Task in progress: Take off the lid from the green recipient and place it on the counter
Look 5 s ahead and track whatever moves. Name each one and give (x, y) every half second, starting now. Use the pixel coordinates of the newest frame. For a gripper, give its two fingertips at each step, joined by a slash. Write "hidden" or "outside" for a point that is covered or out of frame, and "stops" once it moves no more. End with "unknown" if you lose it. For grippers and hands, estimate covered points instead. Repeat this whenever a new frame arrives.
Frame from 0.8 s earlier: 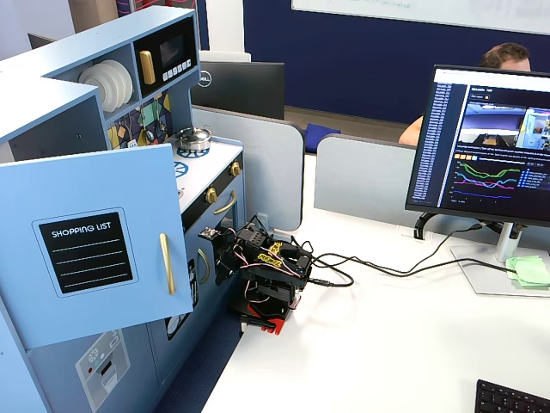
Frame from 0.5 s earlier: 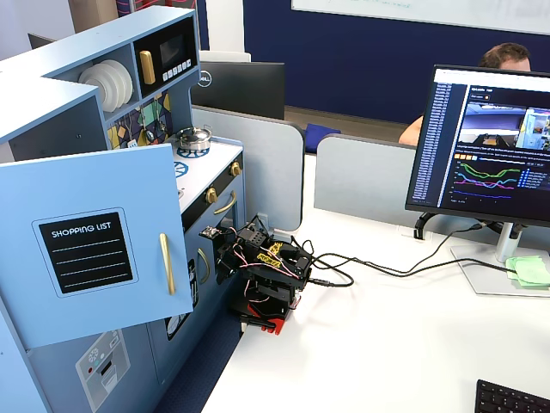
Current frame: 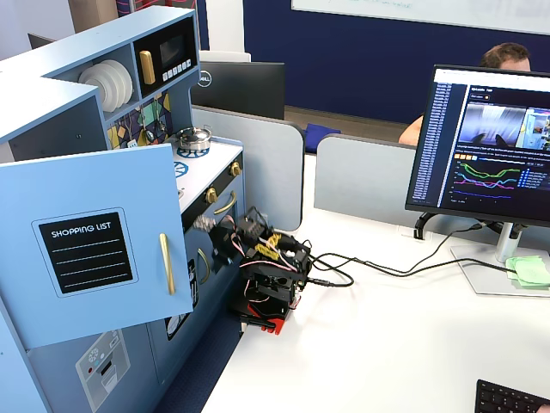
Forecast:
green lid: hidden hidden hidden hidden hidden (138, 148) (161, 146) (180, 154) (183, 169) stops
black robot gripper: (214, 274)/(217, 271) (190, 237)/(195, 231) (166, 201)/(174, 192) (150, 180)/(159, 169) (150, 178)/(156, 171) (152, 159)/(157, 153) (170, 152)/(176, 147) (185, 159)/(192, 155) (185, 170)/(196, 165) (181, 163)/(201, 158) (192, 235)/(214, 232)

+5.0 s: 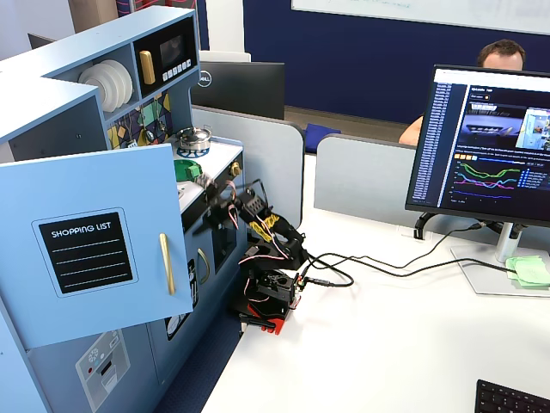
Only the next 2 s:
black robot gripper: (192, 235)/(214, 232) (199, 281)/(216, 274) (216, 283)/(218, 281) stops

